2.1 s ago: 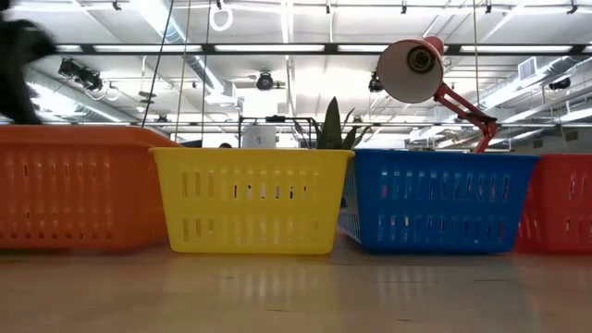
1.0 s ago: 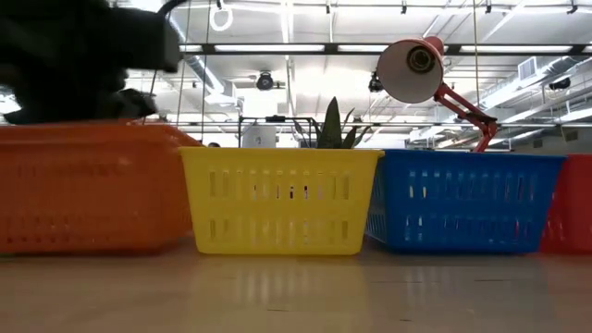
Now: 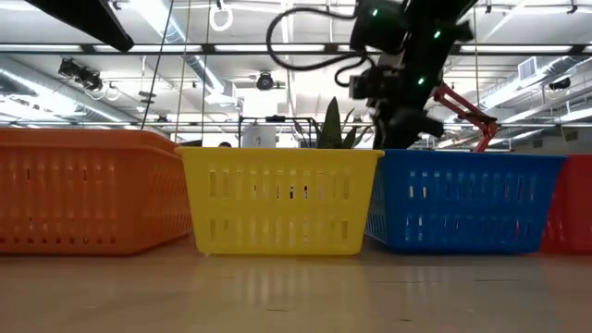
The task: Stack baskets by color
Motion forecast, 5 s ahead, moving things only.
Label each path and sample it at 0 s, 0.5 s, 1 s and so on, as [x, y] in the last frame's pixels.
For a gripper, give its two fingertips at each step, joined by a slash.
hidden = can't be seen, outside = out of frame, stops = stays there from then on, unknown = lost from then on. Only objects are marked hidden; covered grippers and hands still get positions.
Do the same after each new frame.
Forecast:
red plastic basket: hidden hidden hidden [541, 100] [547, 124] [554, 154] [561, 184] [562, 190] stops
red desk lamp: [429, 87] [429, 87] [429, 87] [429, 87] [429, 87] [429, 87] [429, 87] [429, 87] [418, 93] stops
robot's left gripper: [129, 48]/[128, 48] [123, 41]/[122, 40] [123, 41]/[122, 41] [127, 40]/[126, 39] [129, 38]/[128, 38] [129, 38]/[128, 38] [129, 37]/[129, 36] [132, 37]/[132, 37] [133, 36]/[132, 35] [129, 33]/[128, 33] [130, 31]/[129, 30]
robot's right gripper: [377, 169]/[373, 165] [376, 208]/[371, 204] [405, 133]/[405, 132] outside outside outside [538, 108]/[535, 109] [403, 170]/[401, 166] [405, 182]/[398, 176] [409, 194]/[401, 186] [408, 203]/[404, 200]

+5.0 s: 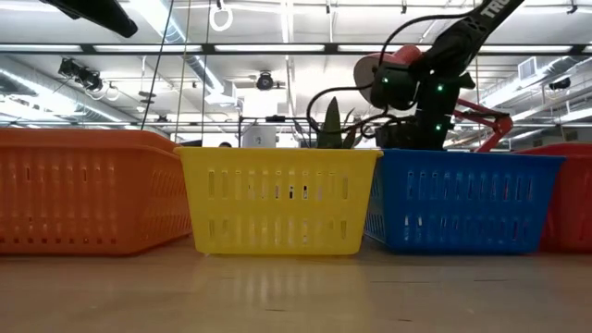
yellow plastic basket: hidden [375, 105] [301, 59] [292, 91] [279, 169] [276, 186] [276, 186] [276, 186] [272, 186] stops
blue plastic basket: hidden hidden hidden hidden hidden hidden hidden hidden hidden [574, 118] [497, 87]
robot's left gripper: [130, 31]/[129, 30] [126, 29]/[126, 28] [102, 16]/[101, 16] [102, 17]/[101, 16] [102, 17]/[101, 16] [102, 15]/[101, 14] [108, 11]/[106, 10] [109, 10]/[108, 10] stops
robot's right gripper: [408, 203]/[404, 200] [370, 131]/[369, 131] outside [232, 67]/[233, 68] [217, 87]/[228, 99] outside outside outside outside outside [530, 46]/[528, 47]

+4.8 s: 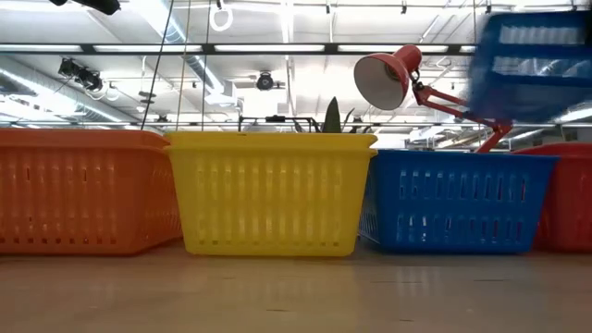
orange plastic basket: [91, 199] [91, 199] [89, 199] [89, 199] [89, 199] [89, 199] [89, 199] [89, 199] [87, 199] [81, 199] [75, 199]
yellow plastic basket: [270, 200] [268, 201] [265, 201] [265, 201] [265, 201] [265, 201] [265, 201] [265, 201] [262, 201] [257, 200] [252, 200]
blue plastic basket: [452, 201] [452, 201] [481, 204] [481, 203] [481, 203] [475, 203] stops
red plastic basket: [560, 203] [560, 203] hidden hidden hidden [570, 203] [570, 203] [570, 203] [571, 204] [574, 205] [577, 205]
yellow plastic basket: [270, 186] [269, 186] [265, 186] [265, 186] [265, 186] [265, 186] [265, 186] [265, 186] [262, 186] [257, 185] [252, 184]
blue plastic basket: [535, 67] [440, 117] [479, 139] [481, 187] [481, 187] [475, 188] [468, 189] [468, 189] [469, 188] stops
robot's left gripper: [111, 7]/[110, 6] [111, 5]/[110, 5] [111, 5]/[110, 4] [111, 5]/[110, 4] [111, 4]/[110, 3] [112, 3]/[111, 2] [112, 3]/[111, 2] [115, 1]/[114, 0] outside outside [159, 7]/[158, 7]
robot's right gripper: outside [496, 125]/[495, 125] [553, 126]/[537, 130] outside outside [474, 147]/[473, 147] [493, 39]/[492, 39] outside outside outside outside

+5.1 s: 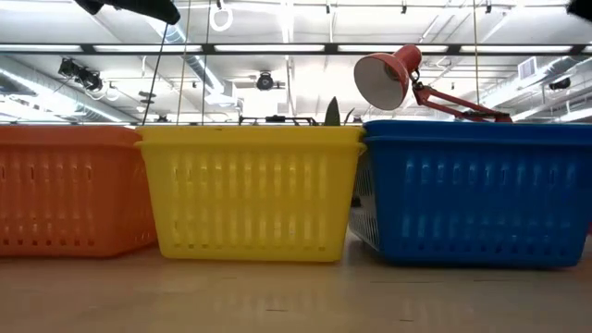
robot's left gripper: [169, 14]/[169, 14] [175, 16]/[175, 15] [173, 15]/[173, 13] [173, 15]/[173, 13] [169, 18]/[168, 16] [145, 20]/[145, 20] [156, 61]/[156, 61] [137, 75]/[137, 75] [157, 81]/[157, 81] [159, 87]/[158, 86] [159, 87]/[158, 85]
robot's right gripper: outside outside outside outside outside outside [471, 41]/[471, 41] [511, 41]/[511, 41] [502, 53]/[502, 53] [474, 80]/[473, 80] [468, 99]/[466, 102]

